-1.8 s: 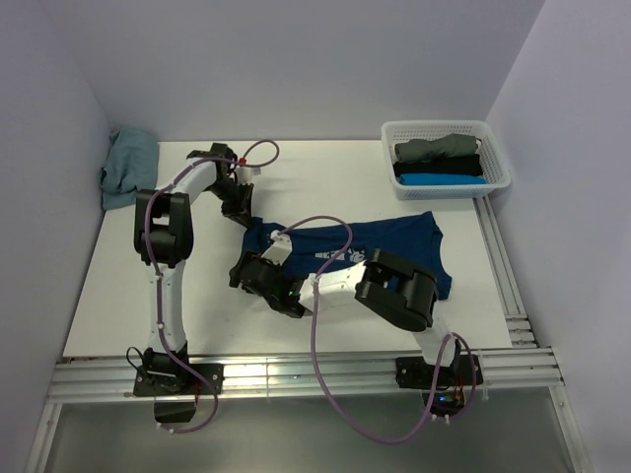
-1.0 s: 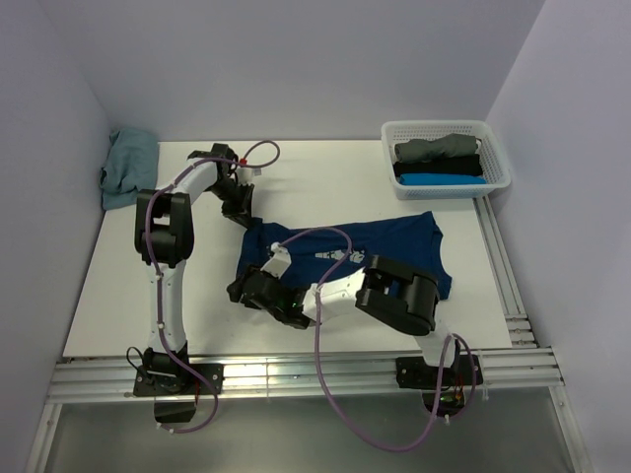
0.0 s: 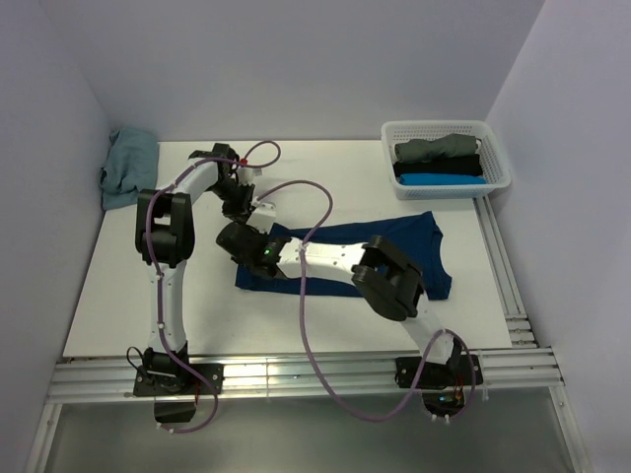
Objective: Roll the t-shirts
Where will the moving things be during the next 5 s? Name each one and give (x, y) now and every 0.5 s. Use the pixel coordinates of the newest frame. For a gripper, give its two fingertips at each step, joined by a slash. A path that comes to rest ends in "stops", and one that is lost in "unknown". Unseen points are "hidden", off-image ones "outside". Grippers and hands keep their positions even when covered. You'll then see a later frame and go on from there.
navy blue t-shirt: (347, 258) (347, 258) (347, 258) (347, 258) (342, 259) (330, 263) stops
robot's left gripper: (253, 228)/(253, 228) (253, 228)/(253, 228) (253, 228)/(253, 228) (253, 228)/(253, 228) (250, 230)/(250, 230) (238, 233)/(238, 233) (218, 217)/(232, 217) (213, 234)/(225, 233) (217, 257)/(229, 254) (232, 255)/(234, 255) (233, 253)/(233, 253)
robot's right gripper: (239, 249)/(243, 250) (239, 260)/(251, 261) (235, 274)/(251, 275) (246, 278)/(251, 278) (238, 281)/(238, 281) (227, 290)/(227, 290) (224, 297)/(224, 297) (228, 291)/(228, 291) (232, 290)/(232, 290) (234, 290)/(234, 290) (226, 281)/(238, 283)

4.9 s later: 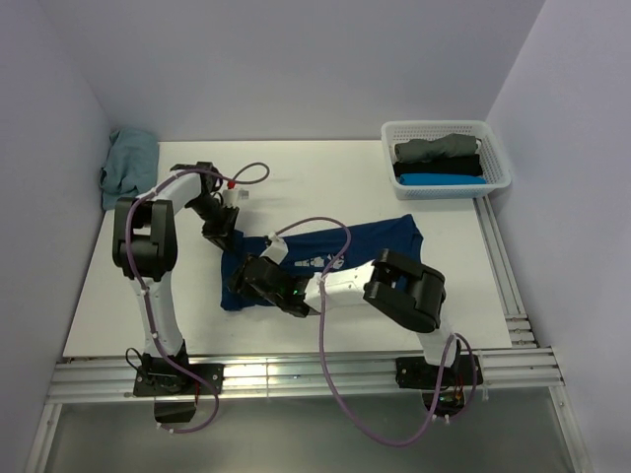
robot's left gripper: (233, 253)/(233, 253) (235, 253)/(235, 253) (235, 252)/(235, 252) (236, 252)/(236, 252) (233, 230)/(247, 232) (231, 244)/(243, 244) (240, 252)/(247, 252) stops
robot's right gripper: (227, 281)/(238, 284) (207, 262)/(222, 264) (223, 271)/(238, 271) (223, 270)/(233, 270) (239, 273)/(239, 273) (244, 265)/(244, 265) (246, 268)/(246, 268) (244, 269)/(252, 273) (231, 262)/(238, 263) (240, 290)/(249, 290) (232, 296)/(252, 297)

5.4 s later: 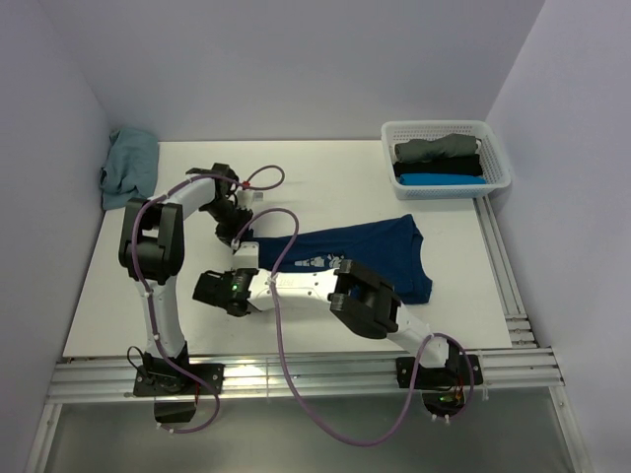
robot's left gripper: (244, 253)/(245, 254) (243, 232)/(256, 236) (241, 245)/(252, 246) (249, 251)/(261, 250) (236, 253)/(255, 253) (256, 254)/(260, 253) (255, 251)/(255, 251) (258, 249)/(258, 249) (260, 250)/(260, 250) (260, 246)/(262, 247) (255, 225)/(271, 229)
robot's right gripper: (247, 297)/(249, 297) (254, 298)/(254, 298) (260, 294)/(260, 294) (261, 295)/(261, 295) (258, 294)/(258, 294) (259, 294)/(259, 294) (246, 285)/(259, 292) (243, 275)/(261, 278) (246, 276)/(261, 276) (262, 280)/(262, 280) (271, 283)/(271, 283)

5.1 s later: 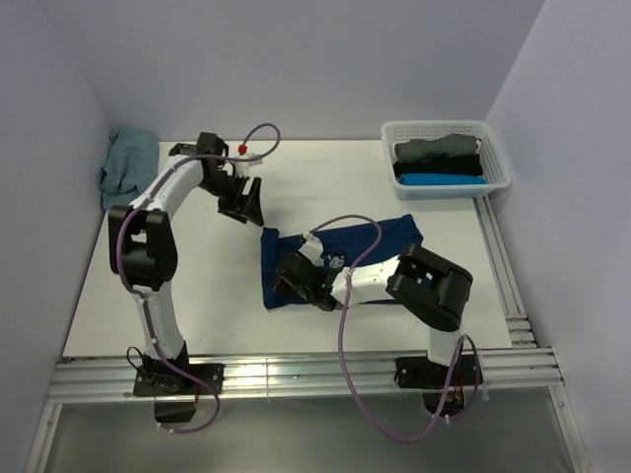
robot's left gripper: (248, 222)/(264, 224) (256, 255)/(268, 255) (264, 253)/(265, 253) (263, 252)/(264, 252) (265, 247)/(266, 248) (265, 247)/(268, 247) (262, 238)/(278, 242) (251, 233)/(266, 235) (259, 251)/(271, 250) (263, 250)/(264, 250) (264, 249)/(265, 250)
robot's right gripper: (273, 282)/(273, 282) (259, 275)/(259, 275) (265, 278)/(266, 279) (255, 273)/(270, 276) (256, 276)/(269, 277) (263, 284)/(276, 284) (269, 288)/(269, 288) (267, 281)/(267, 281) (261, 282)/(261, 282) (258, 286)/(267, 293) (249, 265)/(266, 269)

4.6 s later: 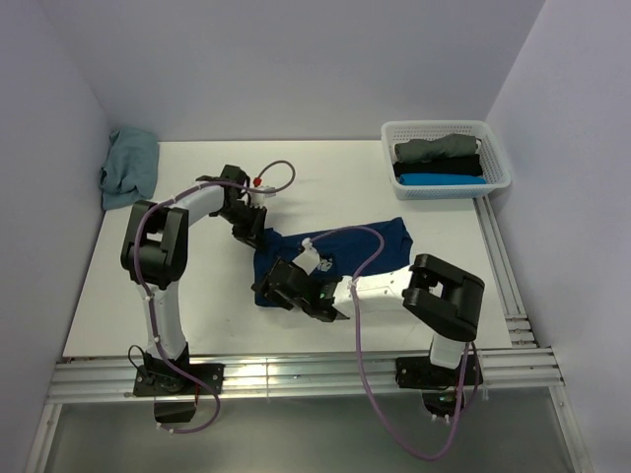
robot's left gripper: (264, 250)/(265, 250) (264, 249)/(265, 250) (264, 248)/(265, 249) (265, 249)/(266, 249) (265, 249)/(267, 250) (263, 240)/(274, 244) (249, 230)/(263, 231) (251, 251)/(264, 251) (262, 249)/(264, 249) stops
robot's right gripper: (255, 286)/(269, 292) (249, 262)/(266, 264) (258, 267)/(276, 267) (249, 261)/(269, 260) (258, 268)/(275, 267) (268, 271)/(271, 271) (259, 267)/(262, 268) (256, 268)/(258, 270) (256, 271)/(259, 273) (256, 277)/(272, 283) (248, 261)/(267, 262)

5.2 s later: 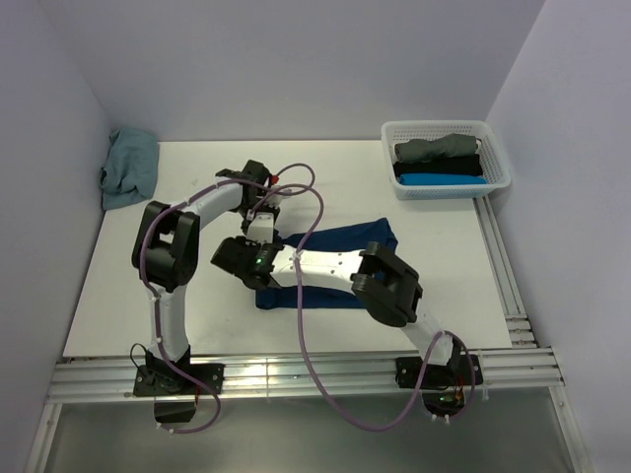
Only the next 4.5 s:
robot's left gripper: (267, 248)/(268, 248) (266, 245)/(272, 247) (264, 229)/(278, 232) (253, 247)/(265, 247) (255, 250)/(259, 250) (259, 249)/(262, 249) stops
robot's right gripper: (249, 263)/(266, 264) (259, 272)/(276, 272) (268, 277)/(271, 278) (258, 274)/(261, 275) (250, 270)/(259, 275) (248, 273)/(267, 276) (245, 266)/(261, 267) (246, 267)/(262, 266) (250, 268)/(266, 267) (255, 273)/(270, 272)

